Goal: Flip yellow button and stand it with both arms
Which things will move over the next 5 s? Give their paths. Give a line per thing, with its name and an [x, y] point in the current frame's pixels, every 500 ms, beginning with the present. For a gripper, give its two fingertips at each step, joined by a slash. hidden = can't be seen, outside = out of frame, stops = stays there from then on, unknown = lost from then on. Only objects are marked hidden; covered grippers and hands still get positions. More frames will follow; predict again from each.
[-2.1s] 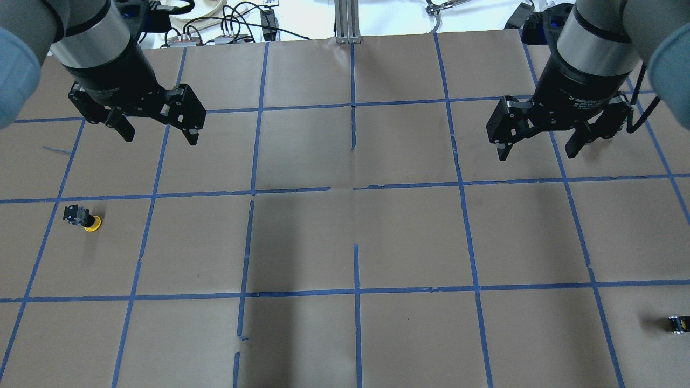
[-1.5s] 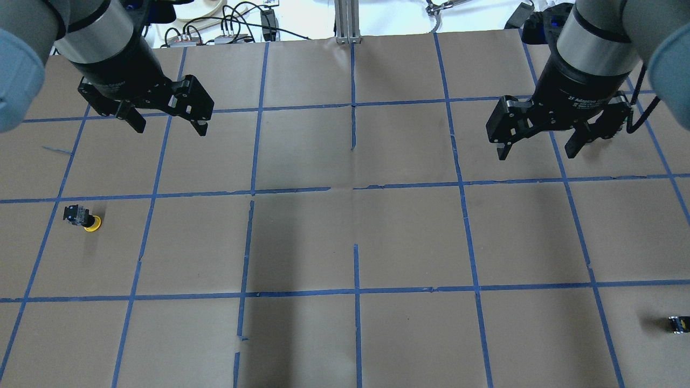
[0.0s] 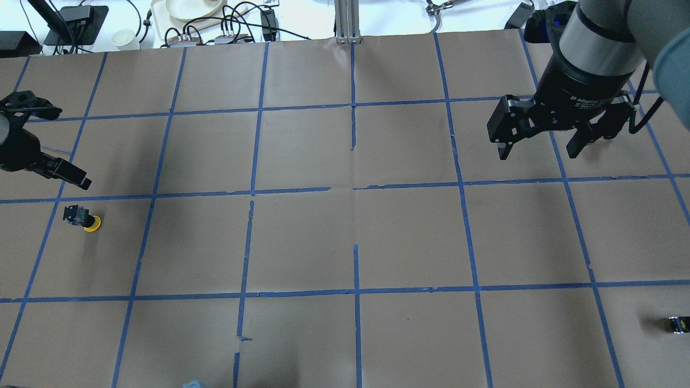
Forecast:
yellow push button: [83, 219] [83, 219] [83, 219] [83, 219] [83, 219] [95, 217] [115, 213] [147, 210] [230, 192] [307, 162] [337, 134]
robot's left gripper: [52, 174]/[87, 184] [44, 187]/[82, 188] [50, 207]/[87, 201] [61, 215]/[93, 208] [65, 214]/[89, 209] [73, 215]/[86, 212] [89, 210]/[102, 207] [145, 202]/[156, 199] [227, 196]/[235, 189] [307, 161]/[310, 150] [336, 133]/[337, 119]
robot's right gripper: [503, 155]/[566, 154] [504, 156]/[567, 155] [504, 157]/[567, 156] [504, 156]/[567, 155] [505, 154]/[568, 154] [509, 152]/[572, 154] [509, 151]/[571, 154] [510, 142]/[571, 152] [464, 121]/[514, 150] [423, 90]/[455, 138] [399, 73]/[420, 129]

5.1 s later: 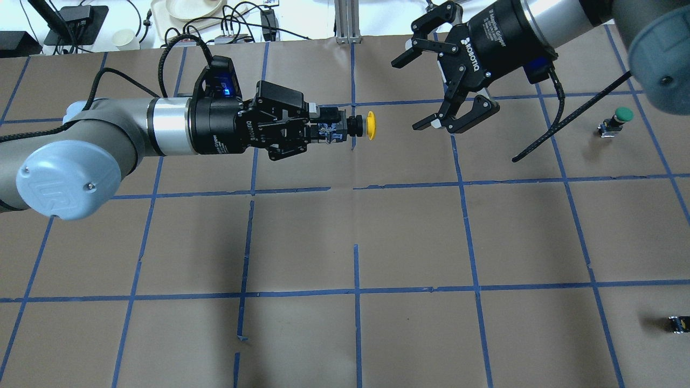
yellow push button: [344, 127] [346, 121] [347, 117] [348, 117] [348, 117] [352, 115] [378, 121] [434, 141] [521, 167] [592, 181] [625, 192]
robot's left gripper: [339, 131]/[340, 117] [340, 125]/[341, 110] [341, 122]/[341, 107] [342, 122]/[342, 107] [342, 122]/[342, 108] [338, 127]/[339, 100] [326, 133]/[327, 94] [292, 152]/[311, 123] [237, 149]/[271, 133] [185, 120]/[229, 118] [170, 120]/[222, 120]
robot's right gripper: [395, 70]/[414, 127] [377, 90]/[396, 145] [360, 93]/[379, 149] [358, 98]/[374, 147] [358, 112]/[366, 136] [361, 110]/[369, 135] [379, 108]/[389, 132] [442, 128]/[459, 145] [529, 155]/[551, 163] [600, 168]/[622, 170] [630, 182]/[650, 178]

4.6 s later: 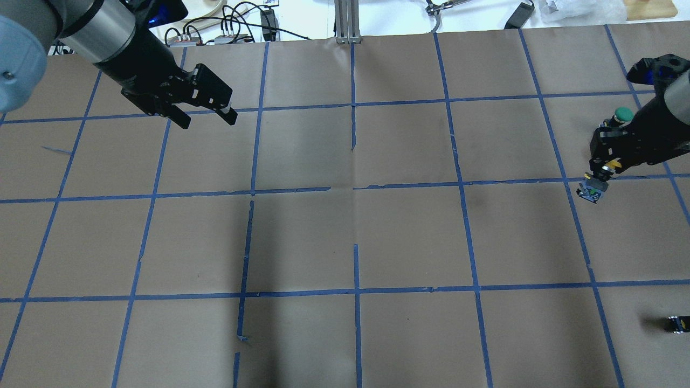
yellow push button: [597, 182] [629, 194] [635, 197] [638, 199] [641, 201] [639, 207] [643, 215] [650, 220] stops
robot's left gripper: [181, 116]/[226, 117] [169, 120]/[222, 121] [165, 124]/[218, 123] [144, 128]/[201, 130] [151, 132]/[208, 132] stops
robot's right gripper: [607, 170]/[628, 171] [631, 183]/[651, 179] [639, 190]/[658, 184] [644, 191]/[663, 184] [640, 197]/[658, 190] [638, 203]/[656, 197] [646, 207]/[664, 201] [645, 214]/[679, 204] [660, 213]/outside [661, 184]/outside [638, 137]/outside

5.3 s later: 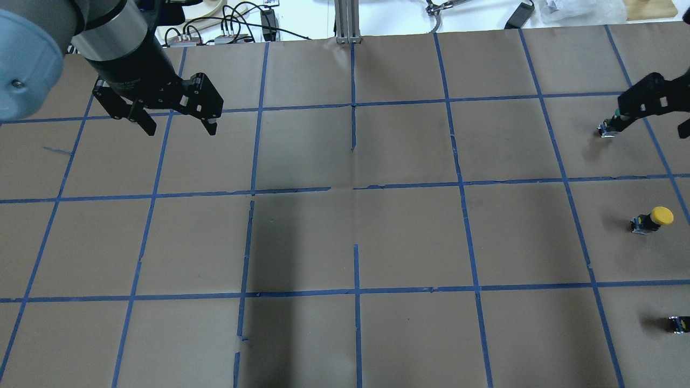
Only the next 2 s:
robot's right gripper: [597, 122]/[658, 131] [518, 119]/[583, 129] [491, 137]/[555, 144] [509, 134]/[572, 144] [512, 135]/[577, 146]

